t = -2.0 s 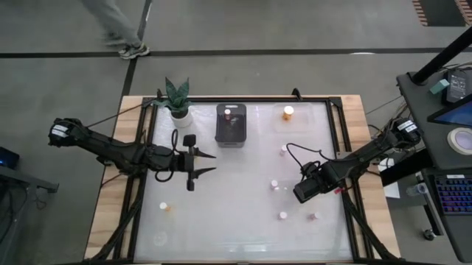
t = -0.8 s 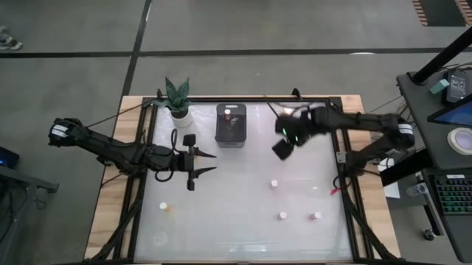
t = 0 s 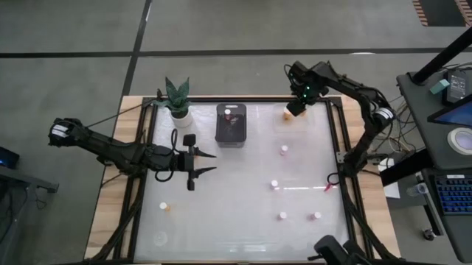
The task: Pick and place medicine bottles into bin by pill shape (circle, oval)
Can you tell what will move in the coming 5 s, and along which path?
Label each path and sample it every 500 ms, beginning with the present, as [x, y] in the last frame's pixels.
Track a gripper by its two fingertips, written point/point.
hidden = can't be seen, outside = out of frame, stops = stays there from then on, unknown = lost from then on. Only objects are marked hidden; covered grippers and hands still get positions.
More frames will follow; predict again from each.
robot's left gripper: [216, 157]/[216, 166] [216, 157]/[216, 166] [216, 157]/[216, 166] [216, 157]/[216, 166] [216, 157]/[216, 166] [221, 166]/[222, 173] [229, 175]/[230, 182] [217, 206]/[219, 210] [182, 231]/[185, 232] [162, 219]/[165, 220] [160, 212]/[166, 215]
robot's right gripper: [300, 110]/[307, 105] [296, 111]/[302, 106] [297, 110]/[304, 104] [298, 109]/[306, 103] [288, 112]/[296, 104] [277, 136]/[280, 125] [273, 151]/[273, 137] stops

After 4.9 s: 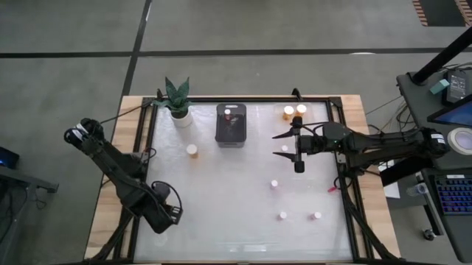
robot's left gripper: [161, 215]/[166, 217] [156, 206]/[166, 210] [157, 205]/[165, 208] [160, 207]/[164, 208] [186, 201]/[190, 203] [225, 157]/[227, 160] [234, 118]/[236, 121] [227, 117]/[228, 120] stops

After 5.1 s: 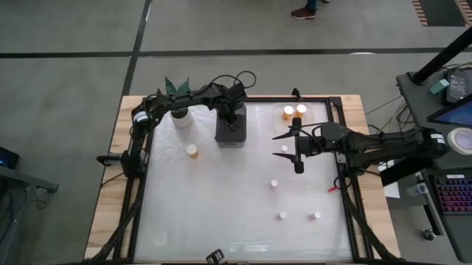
robot's left gripper: [228, 117]/[231, 121] [228, 116]/[232, 122] [227, 114]/[232, 121] [243, 134]/[245, 145] [240, 182]/[237, 194] [232, 173]/[230, 186] [222, 152]/[222, 165] [215, 140]/[217, 152] [211, 140]/[213, 152] [207, 139]/[209, 151] [202, 137]/[204, 150]
robot's right gripper: [273, 153]/[272, 139] [273, 153]/[272, 140] [273, 153]/[272, 139] [272, 151]/[272, 138] [276, 157]/[277, 146] [277, 166]/[278, 157] [276, 162]/[277, 155] [262, 156]/[267, 150] [274, 151]/[282, 144] [279, 149]/[289, 143] [276, 149]/[289, 143]

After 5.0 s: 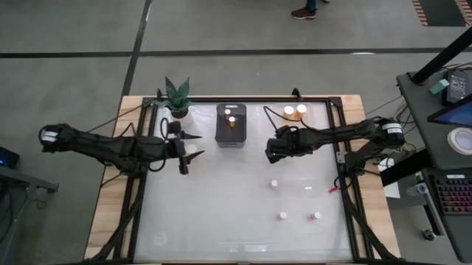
robot's right gripper: [276, 149]/[289, 143] [277, 149]/[288, 145] [280, 149]/[288, 147] [280, 149]/[285, 147] [269, 142]/[273, 140] [249, 130]/[253, 127] [231, 123]/[235, 119] [225, 127]/[228, 123] stops

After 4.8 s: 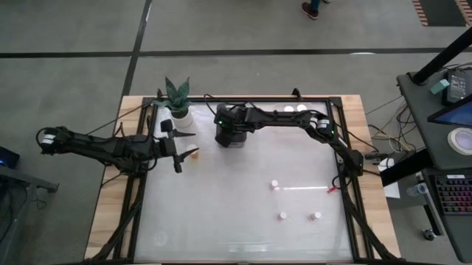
robot's left gripper: [196, 135]/[198, 147] [196, 135]/[198, 147] [196, 135]/[199, 147] [196, 135]/[199, 147] [196, 134]/[199, 146] [197, 133]/[200, 146] [199, 134]/[202, 146] [203, 140]/[206, 151] [193, 172]/[196, 180] [185, 160]/[190, 168] [189, 156]/[195, 163]
robot's right gripper: [227, 129]/[230, 125] [225, 130]/[230, 124] [224, 128]/[231, 120] [228, 143]/[233, 134] [245, 168]/[249, 157] [250, 180]/[252, 169] [249, 181]/[251, 169] [254, 178]/[254, 166] [259, 177]/[260, 166] stops

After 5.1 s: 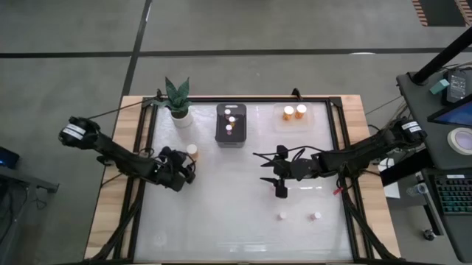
large amber bottle with white cap: [192, 152] [194, 152] [196, 152] [198, 152] [201, 153] [204, 155] [208, 157] [216, 159] [223, 162] [228, 164] [229, 165]
robot's left gripper: [188, 155]/[195, 161] [191, 154]/[198, 160] [195, 152]/[202, 158] [194, 149]/[203, 155] [194, 148]/[203, 155] [199, 150]/[204, 154] [211, 157]/[215, 162] [225, 158]/[228, 165] [229, 161]/[232, 168] stops
robot's right gripper: [260, 178]/[260, 167] [260, 178]/[260, 167] [260, 178]/[260, 167] [260, 178]/[261, 167] [260, 178]/[261, 167] [260, 178]/[261, 167] [259, 178]/[260, 167] [256, 176]/[257, 164] [252, 173]/[253, 160] [237, 178]/[238, 158] [228, 170]/[231, 153]

